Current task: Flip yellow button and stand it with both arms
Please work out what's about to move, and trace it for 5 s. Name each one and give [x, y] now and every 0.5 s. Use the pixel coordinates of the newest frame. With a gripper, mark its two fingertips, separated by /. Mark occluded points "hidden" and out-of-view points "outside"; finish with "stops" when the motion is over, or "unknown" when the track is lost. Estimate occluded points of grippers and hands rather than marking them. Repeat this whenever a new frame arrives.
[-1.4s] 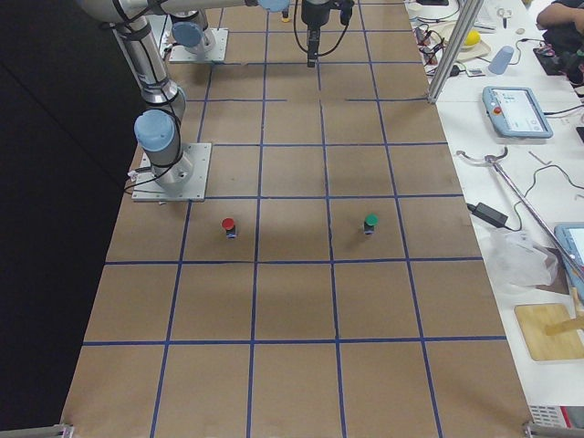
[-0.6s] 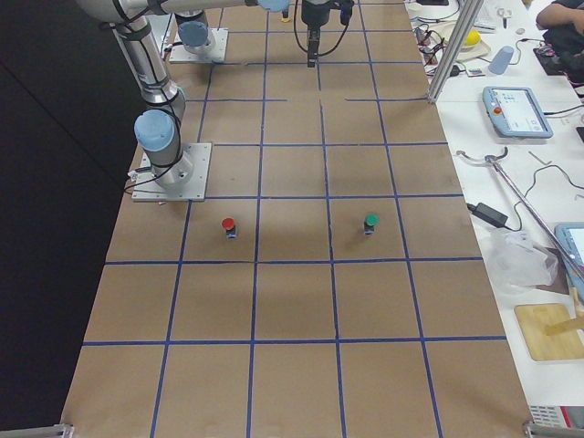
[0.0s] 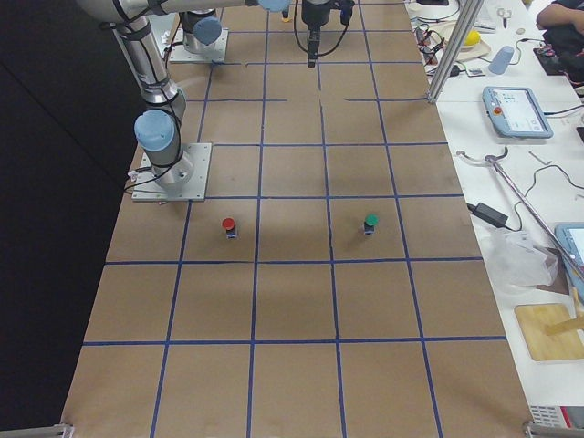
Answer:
robot's left gripper: outside outside/[295, 5] [293, 5]/[288, 13] [291, 7]/[286, 15] [288, 11]/[286, 15] [293, 10]/[292, 13] [295, 17]/[294, 17] [299, 24]/[298, 22] [298, 28]/[297, 22] [297, 22]/[295, 14] [293, 18]/[291, 8]
robot's right gripper: [312, 48]/[311, 67] [312, 48]/[311, 67] [313, 48]/[312, 67] [313, 48]/[312, 67] [313, 48]/[312, 67] [313, 48]/[312, 67] [317, 48]/[312, 71] [315, 41]/[302, 68] [318, 8]/[299, 34] [309, 4]/[289, 28] [306, 7]/[287, 29]

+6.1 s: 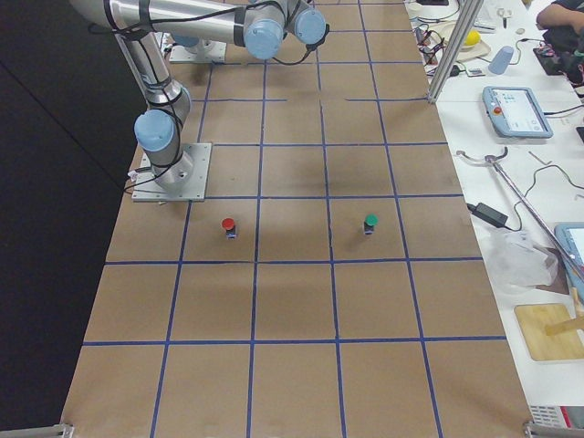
yellow push button: hidden hidden hidden hidden hidden hidden [286, 100] [288, 125] [291, 166] [294, 206] [297, 209]
robot's left gripper: [288, 19]/[286, 9] [288, 18]/[286, 8] [288, 17]/[286, 7] [288, 17]/[286, 7] [289, 19]/[285, 2] [298, 16]/outside [307, 12]/outside [303, 22]/[306, 8] [305, 15]/[308, 17] [302, 5]/[304, 14] outside/[309, 1]
robot's right gripper: [297, 3]/[282, 23] [295, 6]/[283, 22] [295, 7]/[284, 22] [293, 9]/[286, 19] [294, 8]/[287, 18] [293, 29]/[288, 41] [294, 71]/[291, 82] [291, 126]/[287, 136] [291, 166]/[283, 174] [301, 200]/[290, 205] [307, 213]/[295, 217]

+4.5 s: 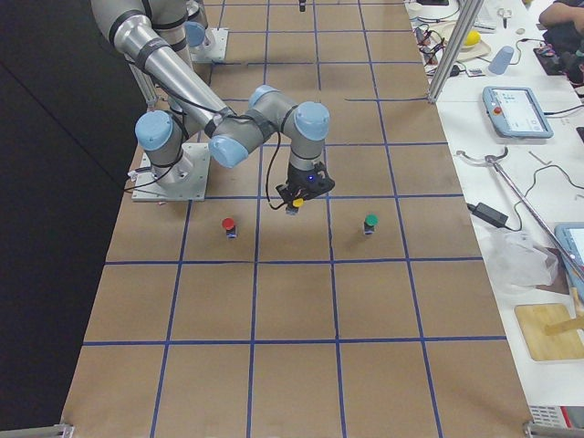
yellow push button: [294, 206] [297, 209] [299, 211] [299, 214] [294, 219] [295, 223] [298, 227] stops
robot's left gripper: [302, 5]/[304, 14] outside/[309, 1] outside/[310, 0] outside stops
robot's right gripper: [301, 200]/[289, 205] [307, 213]/[295, 217] [308, 217]/[295, 216] [307, 213]/[294, 210] [300, 220]/[289, 216] [300, 224]/[289, 218] [309, 227]/[296, 221] [312, 223]/[296, 216] [327, 205]/[299, 199] [334, 177]/[304, 173] [342, 135]/[313, 142]

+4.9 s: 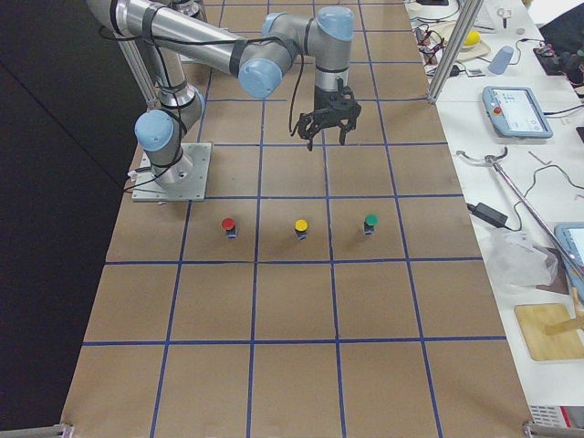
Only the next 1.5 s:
robot's right gripper: [341, 142]/[311, 148] [342, 87]/[325, 103] [334, 52]/[331, 74] [333, 43]/[335, 63]

